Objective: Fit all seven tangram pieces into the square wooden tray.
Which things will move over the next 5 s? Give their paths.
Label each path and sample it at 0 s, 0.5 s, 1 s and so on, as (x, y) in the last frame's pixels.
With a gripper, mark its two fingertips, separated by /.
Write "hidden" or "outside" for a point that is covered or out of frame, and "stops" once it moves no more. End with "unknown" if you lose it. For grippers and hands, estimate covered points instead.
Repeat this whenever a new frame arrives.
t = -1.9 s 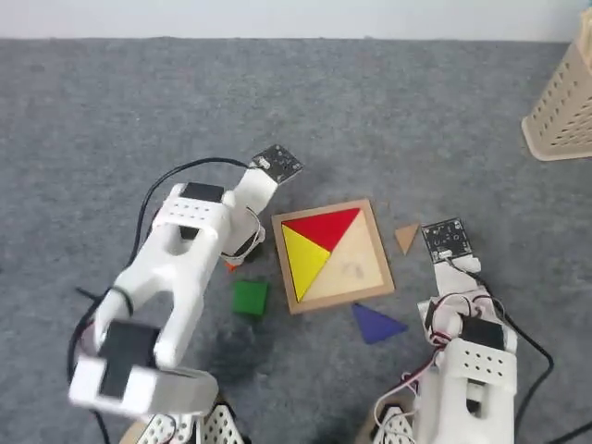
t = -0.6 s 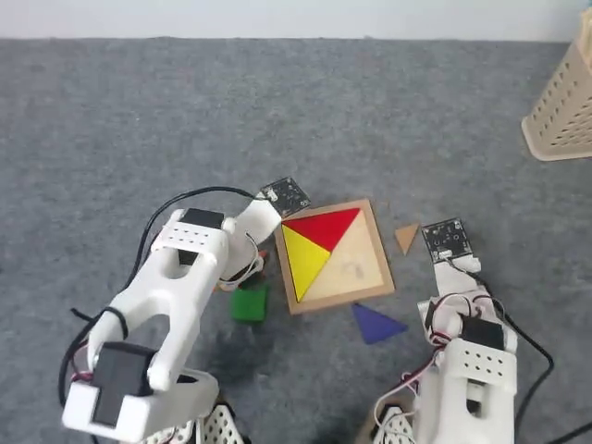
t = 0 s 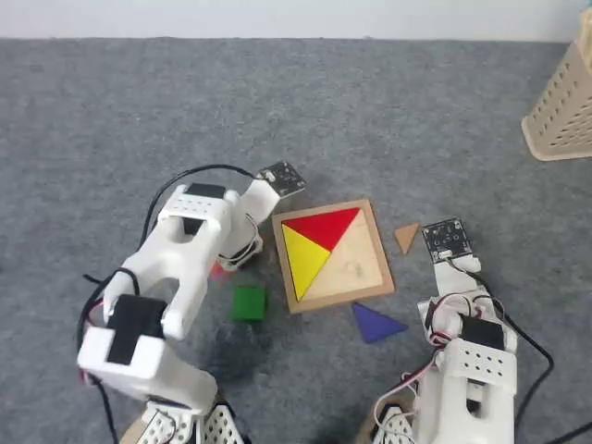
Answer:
orange parallelogram piece: (232, 256) hidden hidden hidden (345, 237) (344, 236) (344, 237) (346, 246) (347, 248) (347, 250) (346, 254)
left gripper: (228, 247)/(245, 263) (268, 233)/(285, 247) (307, 219)/(326, 230) (324, 227)/(344, 236) (334, 231)/(356, 240) (322, 220)/(344, 230) (315, 216)/(337, 228) (330, 235)/(351, 247) (341, 234)/(360, 248) (337, 220)/(356, 233) (257, 199)/(278, 207)

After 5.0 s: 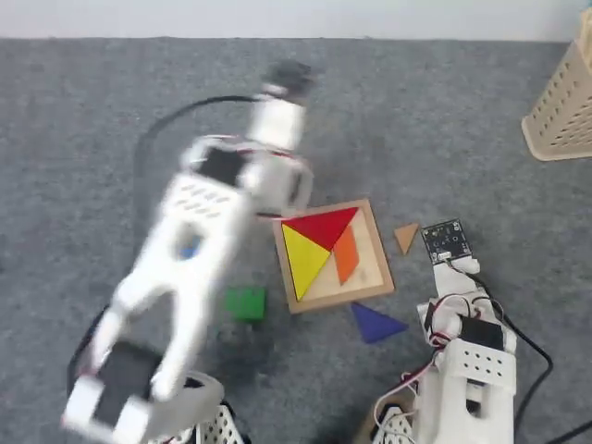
orange parallelogram piece: (346, 254) (346, 254) (346, 256) (355, 240) (357, 239) stops
left gripper: (257, 199)/(278, 207) (137, 274)/(156, 275) (118, 296)/(134, 297) stops
right gripper: (446, 313)/(461, 309) (375, 287)/(388, 280) (339, 267)/(350, 260) (344, 242)/(356, 236) (351, 239)/(363, 233) (356, 240)/(368, 234) (362, 240)/(374, 235) (361, 233)/(374, 228) (360, 224)/(372, 219) (371, 225)/(387, 221) (386, 230)/(407, 226)

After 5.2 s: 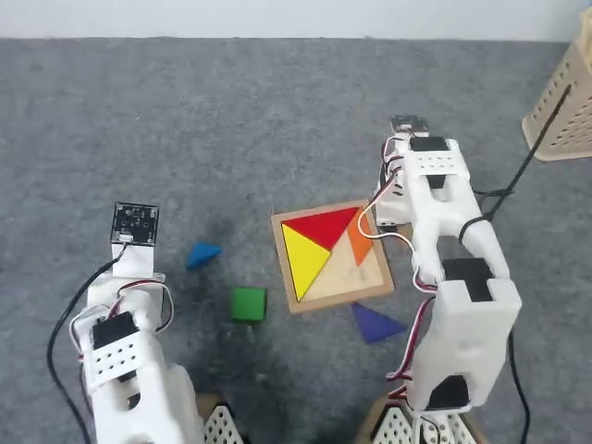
small brown triangle piece: (406, 237) (407, 237) (409, 236) (409, 232) (407, 230) (406, 230) (404, 235) (371, 243) (345, 250) (345, 255) (347, 255)
right gripper: (391, 231)/(414, 228) (394, 235)/(420, 231) (397, 236)/(424, 233) (394, 223)/(424, 222) (390, 218)/(422, 218) (390, 226)/(419, 226) (391, 231)/(415, 229) (359, 240)/(382, 234) (333, 248)/(357, 238) (332, 249)/(359, 238) (343, 259)/(368, 248)

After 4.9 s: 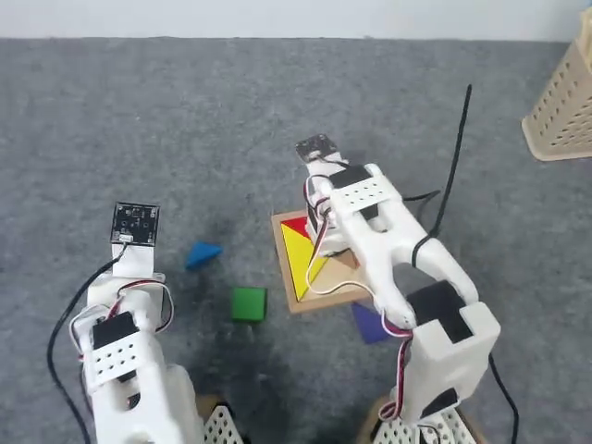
green square piece: (248, 304) (248, 304) (248, 304) (248, 304) (248, 304) (247, 308) (227, 324) (180, 349) stops
left gripper: (120, 300)/(136, 302) (138, 295)/(158, 301) (157, 290)/(181, 300) (182, 287)/(211, 300) (222, 292)/(256, 306) (232, 297)/(270, 312) (230, 284)/(265, 299) (224, 252)/(253, 263) (116, 281)/(143, 296) (140, 350)/(165, 364) (149, 314)/(173, 327)
right gripper: (335, 255)/(361, 243) (374, 274)/(396, 265) (413, 293)/(432, 287) (443, 310)/(460, 306) (441, 314)/(458, 310) stops

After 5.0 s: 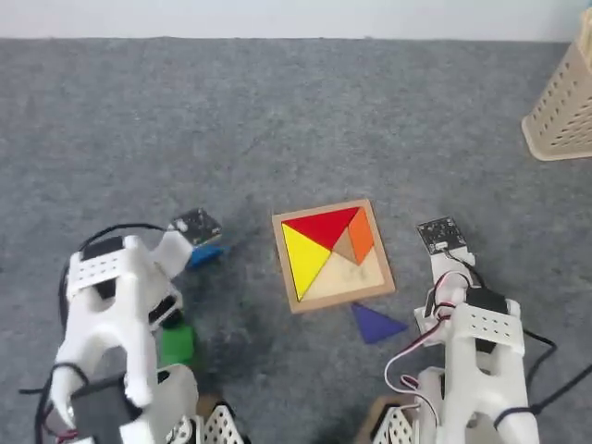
green square piece: (178, 347) (179, 351) (179, 351) (187, 346) (187, 352) (195, 353) (206, 352) (212, 357) (213, 358) (206, 360) (192, 363)
left gripper: (149, 314)/(173, 327) (143, 272)/(167, 284) (117, 339)/(140, 352) (161, 323)/(186, 334) (144, 298)/(168, 308) (149, 313)/(172, 324) (163, 338)/(185, 349) (174, 325)/(197, 336) (179, 347)/(202, 358) (192, 337)/(214, 348) (181, 306)/(204, 318)

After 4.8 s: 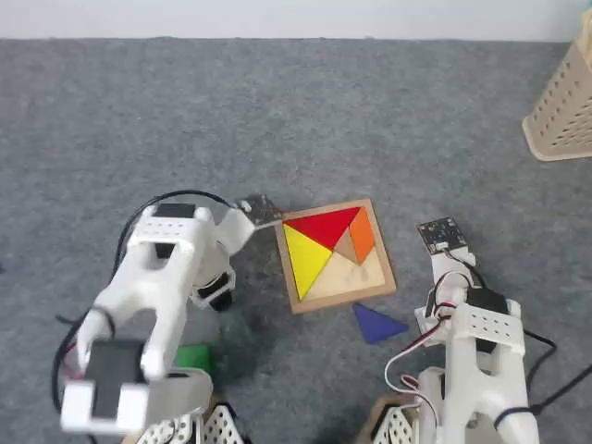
green square piece: (192, 363) (192, 363) (197, 364) (204, 361) (209, 351) (213, 346) (218, 342) (222, 336) (226, 327) hidden hidden
left gripper: (199, 299)/(222, 310) (154, 317)/(177, 330) (158, 362)/(180, 373) (169, 346)/(191, 356) (173, 324)/(195, 335) (179, 328)/(199, 345) (186, 333)/(203, 354) (194, 332)/(213, 355) (205, 322)/(232, 342) (212, 309)/(241, 327) (214, 295)/(243, 311)

